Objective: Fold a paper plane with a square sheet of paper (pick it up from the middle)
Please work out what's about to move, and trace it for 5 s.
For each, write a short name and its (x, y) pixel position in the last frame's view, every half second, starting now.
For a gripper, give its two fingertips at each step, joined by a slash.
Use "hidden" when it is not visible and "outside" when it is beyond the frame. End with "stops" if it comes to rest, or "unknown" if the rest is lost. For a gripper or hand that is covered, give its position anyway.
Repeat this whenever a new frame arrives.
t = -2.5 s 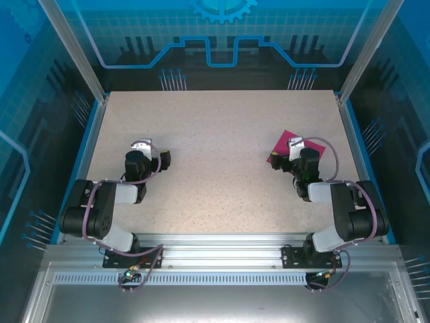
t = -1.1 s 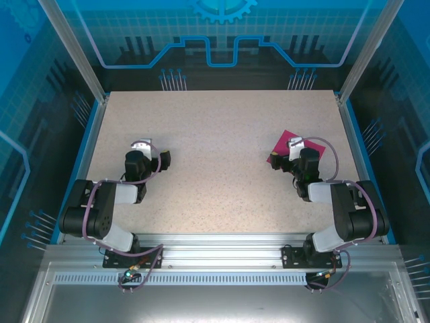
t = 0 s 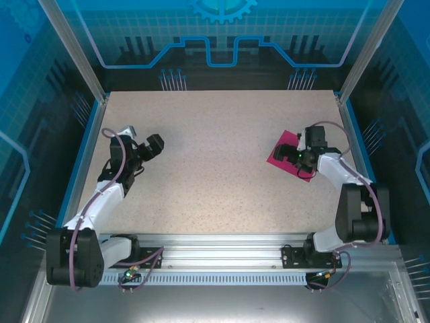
pink square sheet of paper: (296, 155) (295, 155) (271, 161) (248, 170) (244, 173) (235, 178) (236, 177) (236, 180) stops
robot's left gripper: (140, 149)/(158, 139) (165, 156)/(181, 148) (164, 158)/(181, 151) (163, 162)/(180, 155) (162, 163)/(180, 156) (162, 162)/(179, 156) (172, 164)/(187, 159) (178, 167)/(192, 162) stops
robot's right gripper: (277, 155)/(296, 163) (268, 152)/(284, 160) (251, 163)/(267, 167) (227, 189)/(244, 183) (226, 173)/(244, 171) (216, 180)/(234, 177) (233, 179)/(251, 178) (231, 188)/(250, 189) (226, 184)/(249, 181) (223, 184)/(246, 181) (223, 187)/(245, 184)

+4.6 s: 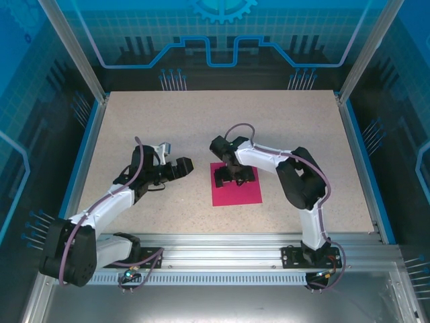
pink square sheet of paper: (236, 183) (236, 183) (236, 183) (236, 183) (236, 183) (236, 183) (236, 183) (236, 183) (231, 180) (218, 172) (221, 172)
robot's right gripper: (223, 185)/(246, 182) (223, 187)/(245, 184) (223, 187)/(244, 184) (222, 186)/(244, 183) (222, 183)/(244, 180) (222, 185)/(244, 182) (223, 185)/(244, 182) (225, 184)/(241, 182) (228, 181)/(235, 181) (215, 175)/(221, 175) (223, 174)/(228, 176)

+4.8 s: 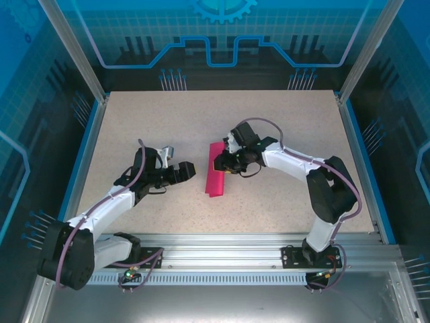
pink square sheet of paper: (216, 170) (229, 177) (238, 182) stops
robot's left gripper: (180, 175)/(195, 170) (183, 175)/(199, 171) (187, 176)/(203, 172) (193, 175)/(209, 172) (198, 175)/(214, 173) (201, 175)/(217, 173) (202, 174)/(217, 172) (203, 175)/(218, 172) (205, 175)/(219, 173) (207, 174)/(219, 172) (223, 173)/(223, 173)
robot's right gripper: (215, 169)/(220, 170) (228, 177)/(238, 180) (237, 181)/(250, 183) (244, 181)/(257, 185) (243, 182)/(257, 185) (242, 182)/(257, 185) stops

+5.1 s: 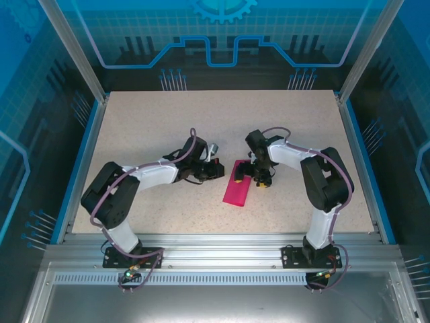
robot's left gripper: (225, 174)/(225, 174) (231, 179)/(232, 179) (233, 181)/(233, 181) (232, 182)/(232, 182) stops
robot's right gripper: (239, 183)/(257, 187) (239, 183)/(258, 187) (239, 184)/(258, 188) (239, 184)/(258, 188) (239, 184)/(258, 188) (244, 177)/(252, 180) (241, 186)/(243, 187) (244, 191)/(245, 192) (241, 191)/(243, 191) (243, 197)/(244, 198) (240, 202)/(242, 203)

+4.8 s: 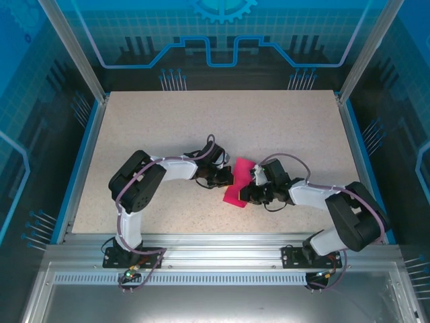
robot's right gripper: (239, 198)/(241, 198) (240, 202)/(242, 203) (240, 207)/(242, 208) (249, 196)/(251, 197) (250, 177)/(252, 178) (245, 185)/(248, 186) (247, 185)/(250, 186) (248, 180)/(251, 182) (248, 174)/(251, 175) (250, 174)/(253, 175) (252, 167)/(255, 169)

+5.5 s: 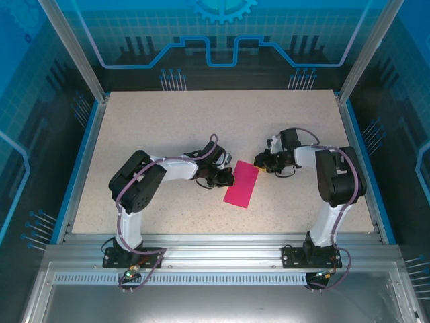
robot's left gripper: (232, 185)/(232, 185) (232, 185)/(232, 185) (233, 186)/(233, 186) (231, 185)/(237, 184) (218, 189)/(226, 187) (212, 186)/(221, 184) (209, 186)/(218, 183) (208, 186)/(217, 184) (206, 187)/(216, 185) (196, 183)/(206, 179) (185, 182)/(196, 178)
robot's right gripper: (253, 165)/(256, 167) (253, 164)/(256, 166) (254, 157)/(258, 159) (259, 164)/(266, 168) (253, 193)/(264, 195) (249, 195)/(262, 196) (247, 195)/(260, 196) (242, 193)/(254, 193) (240, 190)/(254, 190) (237, 197)/(248, 185) (222, 210)/(230, 194)

